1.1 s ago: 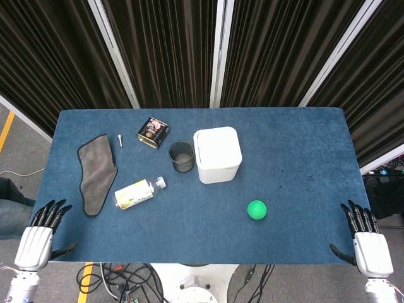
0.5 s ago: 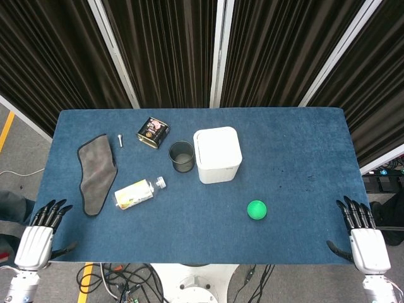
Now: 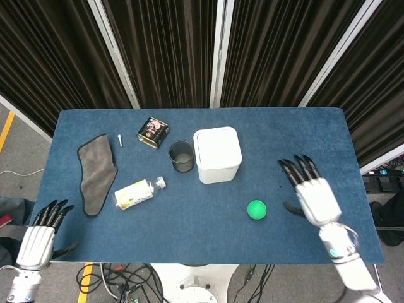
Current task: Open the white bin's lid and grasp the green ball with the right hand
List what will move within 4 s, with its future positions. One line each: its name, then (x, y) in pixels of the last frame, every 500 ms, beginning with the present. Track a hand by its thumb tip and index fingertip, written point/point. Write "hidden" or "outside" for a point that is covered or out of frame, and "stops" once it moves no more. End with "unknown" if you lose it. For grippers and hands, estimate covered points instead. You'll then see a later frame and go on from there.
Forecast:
white bin lid: (218, 147) (218, 147) (218, 147) (218, 143) (215, 125) stops
green ball: (257, 210) (257, 210) (257, 210) (257, 210) (257, 210) (257, 210) (254, 195) (249, 171) (220, 160)
left robot hand: (78, 244)/(74, 206) (75, 244)/(71, 207) (72, 244)/(67, 207) (72, 244)/(67, 208) (75, 244)/(70, 208) (75, 244)/(71, 208) (74, 244)/(70, 208) (75, 244)/(70, 208) (71, 244)/(65, 209)
right robot hand: (284, 203)/(278, 160) (243, 191)/(231, 151) (231, 186)/(217, 148) (236, 192)/(223, 154) (266, 218)/(253, 181) (263, 225)/(250, 197) (253, 207)/(243, 186) (246, 183)/(239, 161) (230, 167)/(222, 126)

